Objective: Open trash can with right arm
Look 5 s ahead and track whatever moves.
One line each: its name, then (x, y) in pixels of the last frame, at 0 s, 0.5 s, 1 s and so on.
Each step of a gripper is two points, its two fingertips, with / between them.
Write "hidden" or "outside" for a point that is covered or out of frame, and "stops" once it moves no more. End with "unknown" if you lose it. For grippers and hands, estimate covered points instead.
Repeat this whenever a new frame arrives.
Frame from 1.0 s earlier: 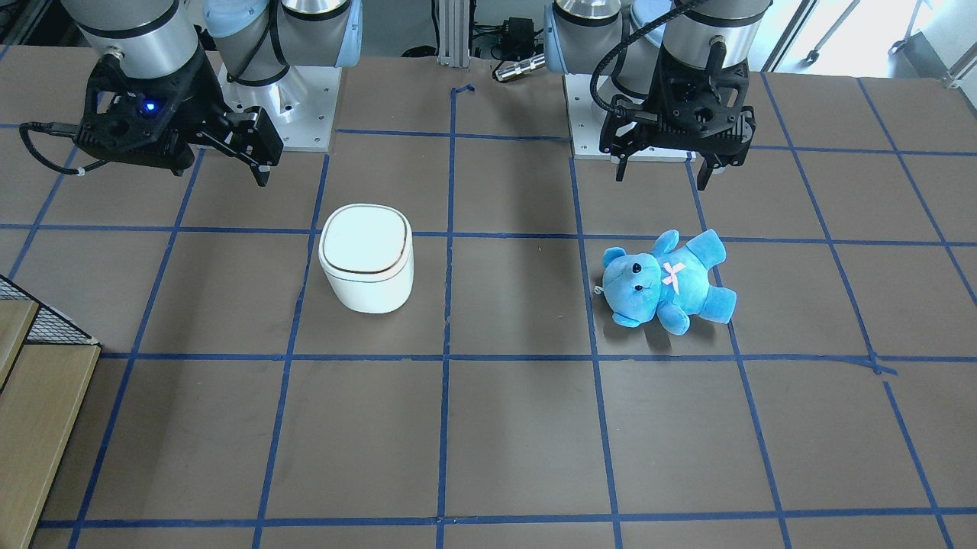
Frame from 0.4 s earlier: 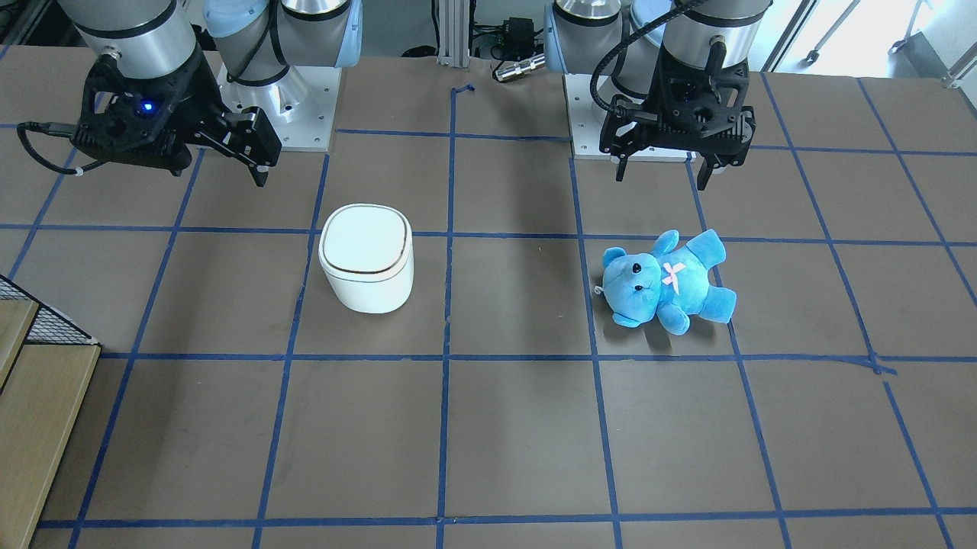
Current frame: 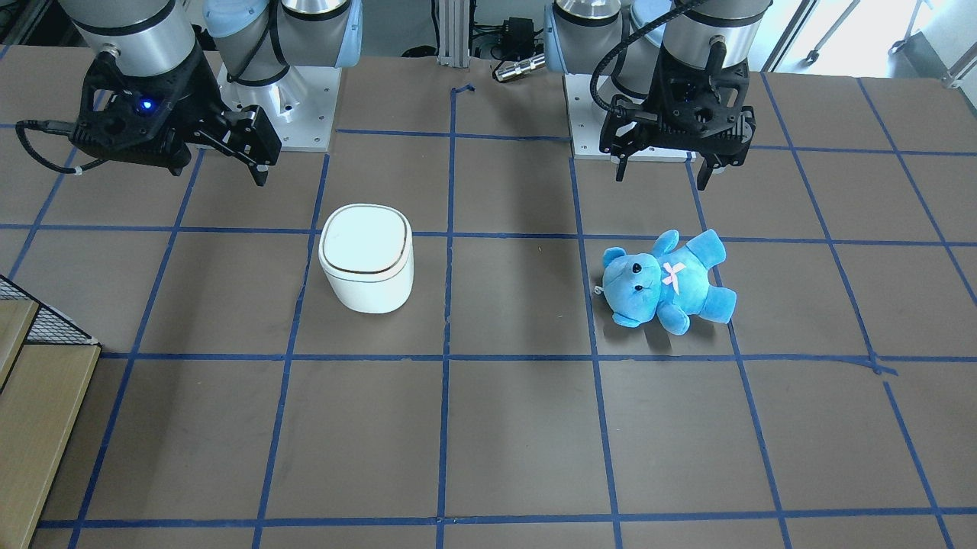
robot's right gripper: (259, 179)/(182, 168) (260, 179)/(184, 168) (268, 178)/(193, 168) (279, 180)/(211, 170) (279, 185)/(265, 183) (298, 206)/(298, 206) (322, 229)/(322, 229) (328, 235)/(327, 235) stops

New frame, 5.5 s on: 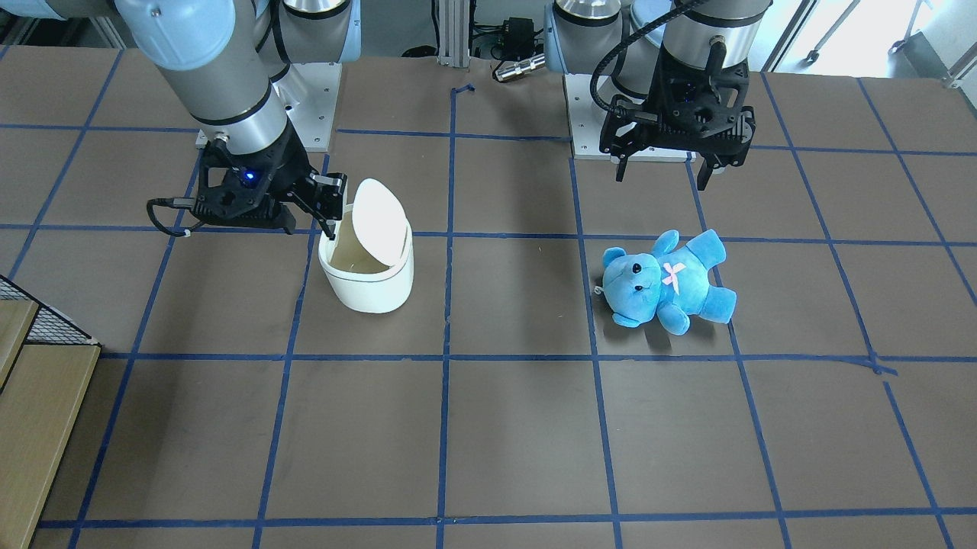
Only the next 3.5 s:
robot's right gripper: (327, 230)/(292, 227) (307, 206)/(236, 197) (291, 183)/(219, 171) (285, 179)/(212, 166) stops

